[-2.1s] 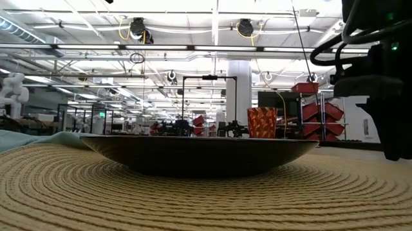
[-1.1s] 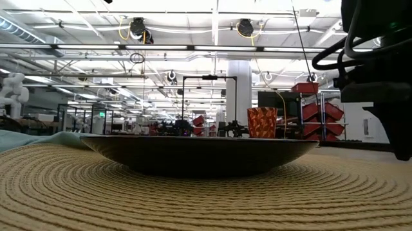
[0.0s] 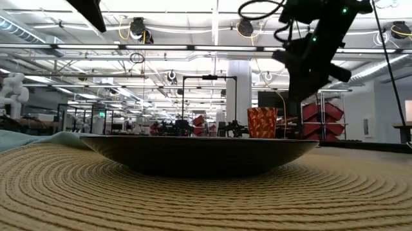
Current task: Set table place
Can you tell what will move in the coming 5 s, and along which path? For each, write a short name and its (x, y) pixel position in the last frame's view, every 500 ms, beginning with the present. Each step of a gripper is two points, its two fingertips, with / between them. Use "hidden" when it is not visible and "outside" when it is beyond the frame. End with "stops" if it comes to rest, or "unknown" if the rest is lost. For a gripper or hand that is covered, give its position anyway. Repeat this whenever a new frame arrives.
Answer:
robot's left gripper: (104, 32)/(103, 32) (112, 33)/(111, 32) (114, 31)/(114, 31) (114, 32)/(113, 31) (116, 31)/(116, 30) (118, 33)/(118, 32) (118, 33)/(118, 33) (120, 32)/(120, 31) (113, 46)/(112, 46) (110, 53)/(109, 53) (110, 53)/(109, 53)
robot's right gripper: (290, 104)/(297, 104) (285, 96)/(291, 99) (297, 109)/(302, 109) (318, 129)/(322, 129) (318, 145)/(322, 144) (313, 145)/(316, 144) (313, 151)/(317, 151) (326, 152)/(330, 152) (317, 148)/(320, 148) (324, 150)/(327, 150) (320, 144)/(320, 144)

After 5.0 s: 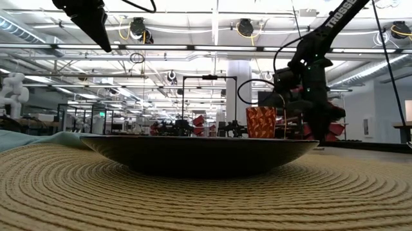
orange faceted cup: (261, 126) (261, 126) (258, 126) (251, 125) (243, 125) (236, 124) stops
robot's right gripper: (320, 144)/(320, 144) (305, 134)/(309, 134) (287, 130)/(290, 131) (274, 135)/(276, 136) (256, 130)/(259, 132) (260, 134)/(263, 135) (282, 134)/(287, 136) (301, 148)/(309, 150) (306, 156)/(313, 156) (311, 156)/(313, 156) (304, 150)/(306, 150)

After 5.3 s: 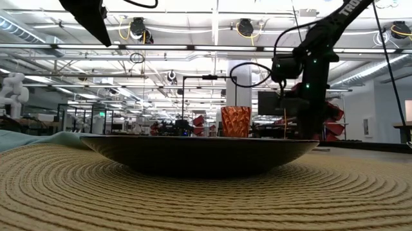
silver table knife: (311, 149) (311, 149) (311, 149) (311, 149) (312, 149) (322, 152) (339, 154) (359, 156) (378, 159) (395, 160) (403, 161)
robot's left gripper: (109, 47)/(108, 45) (107, 45)/(106, 43) (107, 44)/(105, 42) (106, 44)/(105, 42) (104, 42)/(102, 40) (100, 39)/(98, 37) (96, 35)/(94, 33) (89, 28)/(85, 25) (81, 22)/(76, 20) (75, 19)/(69, 16) (75, 18)/(69, 15)
robot's right gripper: (307, 144)/(308, 144) (300, 140)/(300, 140) (288, 137)/(294, 137) (292, 149)/(297, 149) (294, 152)/(295, 152) (304, 155)/(305, 155) (320, 160)/(322, 160) (356, 166)/(359, 167) (409, 172)/outside outside outside

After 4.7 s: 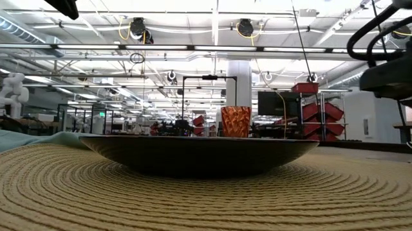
orange faceted cup: (236, 124) (236, 124) (236, 124) (236, 124) (236, 124) (236, 124) (236, 124) (236, 124) (236, 124) (236, 123) (231, 116)
robot's left gripper: (74, 19)/(69, 16) (75, 17)/(70, 14) (76, 16)/(70, 13) (89, 17)/(85, 15) (154, 47)/(155, 46) (201, 75)/(203, 73) (215, 94)/(218, 92) (219, 101)/(222, 99) (218, 110)/(221, 109) (223, 115)/(224, 114) (218, 109)/(218, 109)
robot's right gripper: outside outside outside outside (367, 87)/(372, 85) (352, 89)/(355, 86) (346, 87)/(347, 83) (354, 82)/(354, 79) (360, 78)/(358, 76) (356, 76)/(355, 74) (356, 76)/(355, 74)

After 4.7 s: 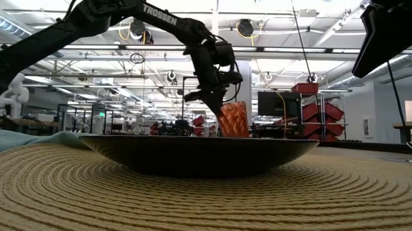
orange faceted cup: (234, 123) (229, 112) (241, 114) (253, 116) (265, 117) (273, 120) (276, 122) (276, 122) stops
robot's left gripper: (219, 116)/(219, 116) (218, 102)/(218, 102) (231, 96)/(231, 96) (242, 110)/(242, 110) (255, 105)/(255, 105) (261, 102)/(264, 100) (264, 101)/(266, 98) (268, 84)/(270, 82) (250, 53)/(252, 51) outside outside
robot's right gripper: (356, 76)/(355, 74) (356, 76)/(355, 74) (357, 77)/(355, 75) (356, 76)/(355, 75) (356, 76)/(354, 74) (356, 76)/(354, 75) (356, 76)/(354, 75) (356, 77)/(354, 75) (359, 77)/(357, 74) (335, 18)/(338, 20) outside

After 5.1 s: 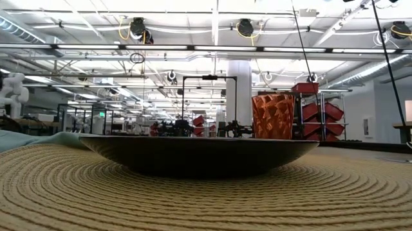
robot's left gripper: outside outside (102, 6)/(102, 3) (97, 22)/(96, 19) (95, 11)/(92, 6) (99, 37)/(97, 34) (107, 41)/(107, 39) (122, 54)/(122, 52) (128, 51)/(125, 47) (135, 40)/(133, 37) (139, 55)/(139, 55)
robot's right gripper: outside outside (346, 13)/(346, 18) (355, 6)/(351, 13) outside outside (366, 16)/(363, 18) (327, 47)/(329, 47) (343, 18)/(338, 22) (341, 46)/(337, 48) (334, 53)/(331, 55)

